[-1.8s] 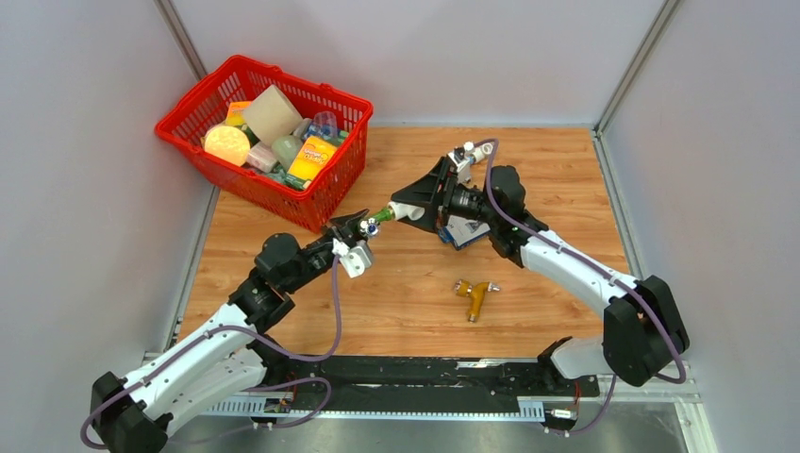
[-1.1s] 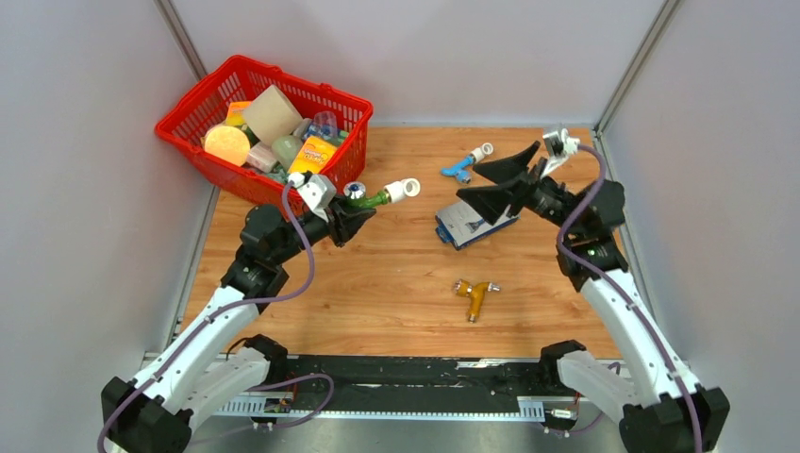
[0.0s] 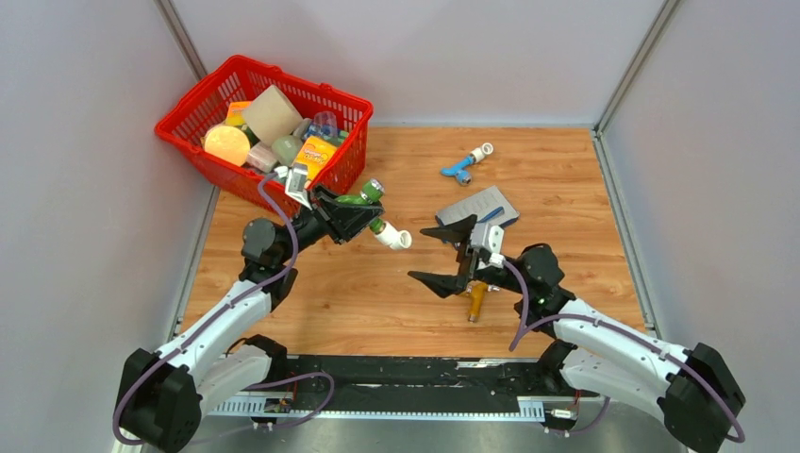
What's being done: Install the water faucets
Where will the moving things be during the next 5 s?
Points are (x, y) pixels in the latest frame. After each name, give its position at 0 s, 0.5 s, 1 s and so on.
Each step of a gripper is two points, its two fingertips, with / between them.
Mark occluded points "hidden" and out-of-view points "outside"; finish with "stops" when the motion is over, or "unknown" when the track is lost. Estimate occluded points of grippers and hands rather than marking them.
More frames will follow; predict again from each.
green faucet: (365, 204) (358, 200) (356, 200) (351, 194) (361, 194) (349, 198) (336, 178) (339, 177) (342, 180) (341, 178) (337, 176)
white pipe elbow fitting: (395, 237) (393, 233) (392, 233) (390, 222) (388, 226) (381, 225) (368, 213) (369, 216) (370, 221) (365, 222) (373, 211)
robot's left gripper: (380, 202)/(382, 207) (376, 198)/(377, 202) (374, 198)/(375, 202) (372, 191)/(373, 197) (383, 192)/(383, 201) (374, 197)/(375, 207) (350, 172)/(354, 173) (354, 180)/(357, 176) (358, 184)/(361, 180) (358, 180)/(360, 177) (357, 175)/(357, 175)
robot's right gripper: (408, 271)/(419, 232) (394, 256)/(407, 221) (380, 245)/(390, 216) (375, 229)/(377, 217) (380, 225)/(375, 222) (398, 199)/(394, 191) (381, 228)/(397, 191) (361, 248)/(380, 217) (358, 235)/(370, 218) (357, 222)/(366, 214) (367, 216)/(375, 203)

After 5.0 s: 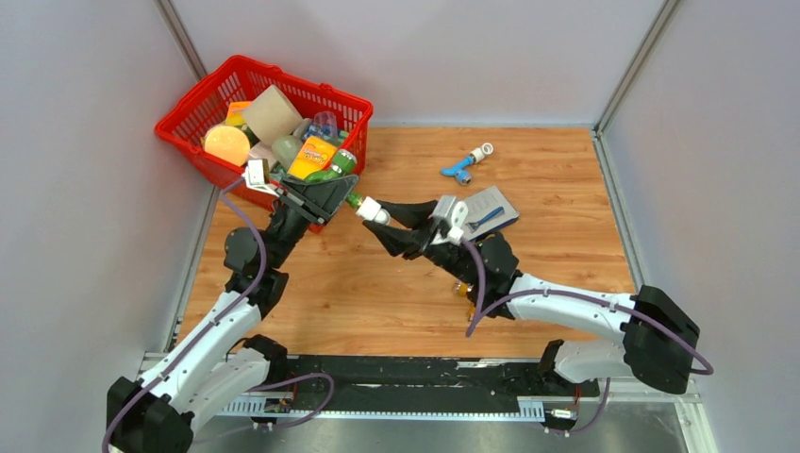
green faucet: (336, 175) (347, 185) (361, 193) (377, 185) (382, 183) (381, 188) (377, 194) (374, 200) (367, 224) (359, 221) (364, 214)
white pipe elbow fitting: (372, 212) (395, 204) (410, 197) (425, 189) (429, 187) (427, 191) (426, 195) (420, 204) (406, 220) (395, 216) (406, 215)
robot's left gripper: (357, 175)/(357, 175) (370, 185)/(370, 188) (364, 201)/(369, 212) (350, 197)/(363, 209) (348, 194)/(370, 210) (360, 187)/(376, 203) (381, 185)/(386, 196) (380, 200)/(381, 204) (363, 228)/(367, 237) (356, 222)/(362, 230) (363, 216)/(368, 220)
robot's right gripper: (366, 217)/(374, 203) (394, 201)/(394, 195) (409, 193)/(409, 188) (422, 186)/(423, 181) (426, 184)/(428, 179) (426, 190)/(427, 183) (427, 194)/(426, 187) (423, 197)/(422, 193) (401, 213)/(401, 218) (415, 189)/(417, 192) (438, 220)/(447, 193)

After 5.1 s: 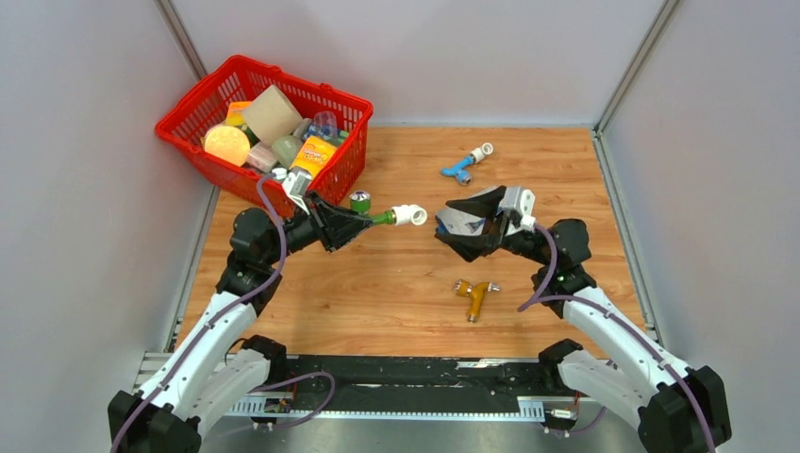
green faucet: (366, 213) (366, 212) (371, 218) (372, 217) (364, 212) (359, 218) (362, 230) (370, 221) (377, 219) (380, 221) (373, 213)
white pipe elbow fitting: (410, 215) (413, 214) (418, 225) (419, 226) (408, 217) (400, 219) (401, 231) (412, 223) (423, 227) (426, 234) (418, 229)
robot's left gripper: (368, 216)/(372, 220) (372, 216)/(374, 220) (374, 221)/(376, 225) (378, 222)/(379, 225) (366, 210)/(369, 219) (354, 218)/(358, 227) (360, 229)/(364, 238) (373, 221)/(376, 225) (383, 219)/(385, 221) stops
robot's right gripper: (435, 233)/(445, 203) (420, 247)/(428, 212) (415, 236)/(424, 202) (406, 239)/(409, 217) (393, 228)/(393, 212) (381, 226)/(378, 227) (399, 191)/(398, 186) (431, 224)/(441, 190) (420, 256)/(429, 215) (407, 254)/(413, 221) (400, 240)/(403, 222)

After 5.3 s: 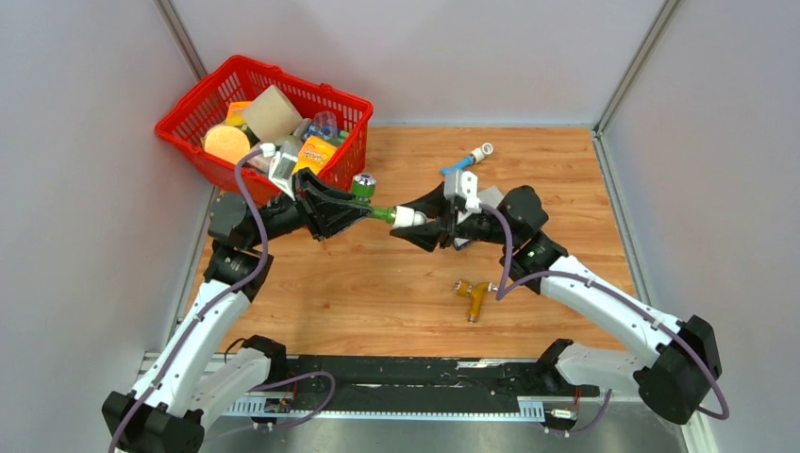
white pipe elbow fitting: (410, 218) (409, 215) (410, 221) (413, 222) (414, 222) (413, 229) (408, 223) (402, 219) (395, 218) (393, 222) (397, 225)
robot's right gripper: (390, 229)/(392, 212) (390, 219)/(388, 220) (407, 195)/(414, 185) (425, 224)/(443, 184) (403, 272)/(420, 225) (397, 245)/(412, 215) (392, 232)/(400, 211) (388, 228)/(389, 210) (396, 218)/(400, 197) (422, 221)/(436, 181) (387, 256)/(399, 211)

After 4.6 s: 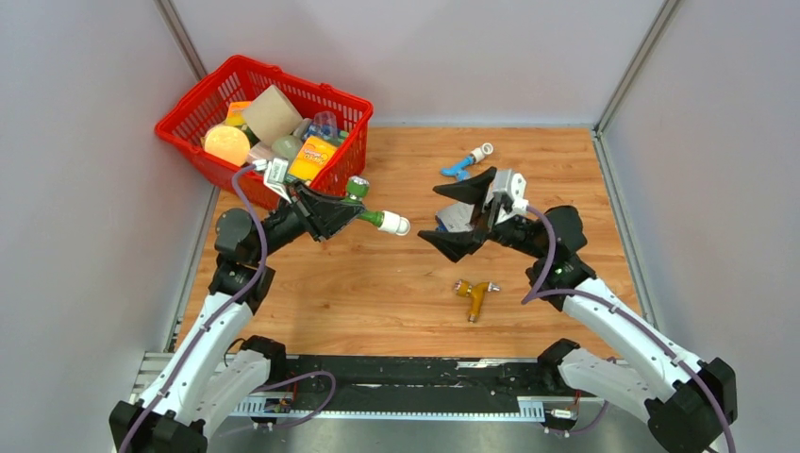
robot's right gripper: (418, 232)/(432, 190) (381, 253)/(394, 211) (379, 236)/(388, 211) (380, 227)/(383, 215) (387, 221)/(386, 215) (416, 205)/(435, 176) (389, 265)/(406, 218) (378, 243)/(397, 211) (377, 228)/(384, 215) (384, 218)/(387, 203) (391, 213)/(391, 199)

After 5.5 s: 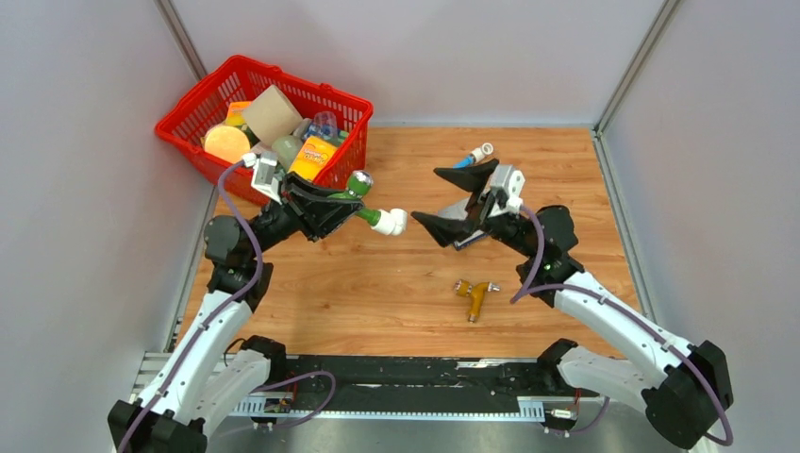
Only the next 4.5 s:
green faucet: (355, 198) (359, 196) (356, 192) (353, 187) (336, 189) (351, 190) (355, 193) (357, 190) (364, 187) (411, 158)
white pipe elbow fitting: (390, 222) (394, 223) (389, 224) (394, 209) (380, 200) (385, 210) (387, 215) (387, 215) (403, 209) (441, 187)
robot's left gripper: (360, 195)/(362, 200) (366, 193)/(366, 195) (365, 192)/(365, 193) (360, 184)/(361, 190) (342, 187)/(344, 195) (354, 189)/(357, 192) (357, 192)/(360, 195) (360, 190)/(362, 195) (368, 193)/(369, 199) (340, 190)/(351, 202)
robot's right gripper: (412, 212)/(432, 172) (378, 258)/(396, 212) (378, 230)/(385, 216) (386, 214)/(391, 201) (389, 212)/(396, 202) (395, 229)/(415, 186) (370, 233)/(385, 200) (366, 221)/(372, 205) (380, 221)/(383, 205) (417, 196)/(426, 182)

